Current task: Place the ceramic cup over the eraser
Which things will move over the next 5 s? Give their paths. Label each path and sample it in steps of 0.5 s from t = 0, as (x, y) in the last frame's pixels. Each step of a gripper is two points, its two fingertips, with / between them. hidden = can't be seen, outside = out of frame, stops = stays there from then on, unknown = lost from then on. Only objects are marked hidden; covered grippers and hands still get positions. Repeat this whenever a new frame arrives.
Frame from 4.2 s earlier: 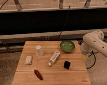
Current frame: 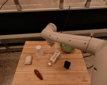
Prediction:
robot's right gripper: (54, 52)/(49, 43) (51, 52)/(46, 43) (48, 53)/(42, 44) (44, 53)/(38, 45) (43, 53)/(37, 46) (42, 54)/(36, 47) (42, 54)/(35, 48) (41, 55)/(35, 48) (41, 55)/(35, 49) stops

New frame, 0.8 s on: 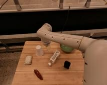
robot's right gripper: (49, 53)/(44, 44) (46, 53)/(41, 45) (44, 53)/(38, 45) (43, 53)/(36, 47) (42, 54)/(35, 48) (42, 55)/(35, 48) (41, 55)/(35, 48) (41, 55)/(35, 49) stops

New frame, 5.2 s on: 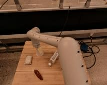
robot's right gripper: (41, 55)/(34, 49) (42, 54)/(35, 48) (41, 54)/(36, 49) (39, 52)/(38, 51) (39, 51)/(38, 51) (38, 50)/(38, 50) (39, 50)/(37, 48) (41, 52)/(35, 46) (42, 52)/(35, 46) (42, 52)/(35, 45) (41, 54)/(35, 47)

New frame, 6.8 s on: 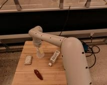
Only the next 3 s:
white translucent cup: (40, 53) (40, 53) (40, 52) (41, 50) (45, 48) (49, 48) (52, 48)
robot's right gripper: (42, 55)/(35, 49) (40, 54)/(37, 51) (39, 52)/(38, 52) (39, 49)/(39, 49) (44, 47)/(44, 46) (48, 46)/(48, 45) (53, 47)/(52, 47)

